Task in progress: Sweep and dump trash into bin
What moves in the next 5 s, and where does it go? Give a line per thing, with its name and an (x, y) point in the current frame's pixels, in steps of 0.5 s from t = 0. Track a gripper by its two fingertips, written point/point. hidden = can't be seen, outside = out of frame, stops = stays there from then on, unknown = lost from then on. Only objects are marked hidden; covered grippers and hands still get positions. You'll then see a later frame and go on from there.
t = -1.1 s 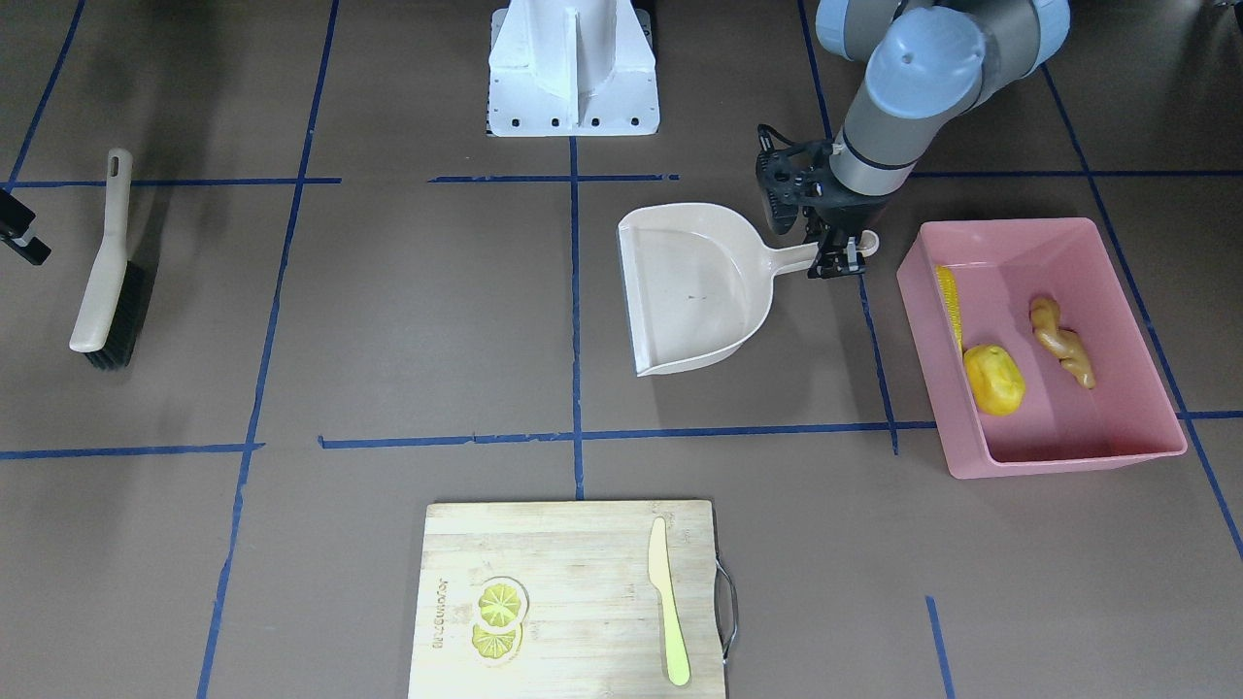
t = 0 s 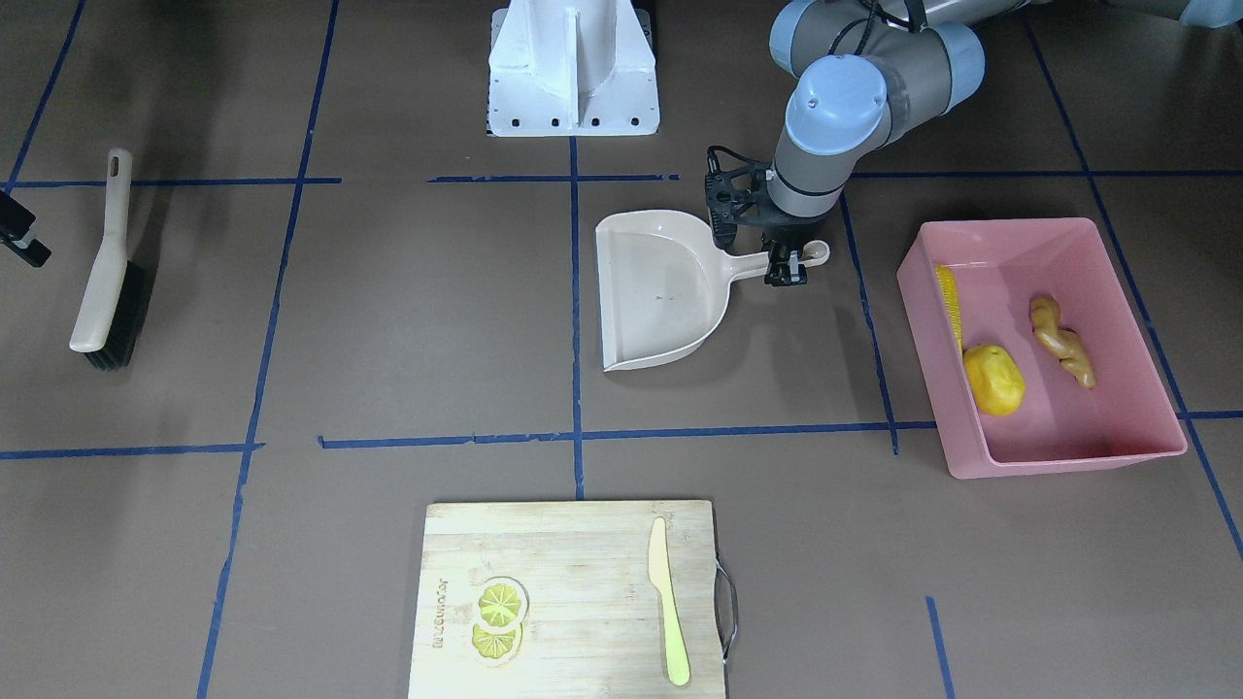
robot's left gripper: (770, 282)/(766, 261) (770, 293)/(763, 240) (806, 302)/(789, 241) (892, 303)/(853, 241) (1064, 314)/(972, 268) (1190, 301)/(1086, 286) outside/(1234, 281) outside outside outside outside
robot's right gripper: (44, 263)/outside (44, 264)/outside (44, 263)/outside (44, 263)/outside (44, 264)/outside (42, 266)/outside (5, 265)/outside outside outside outside outside

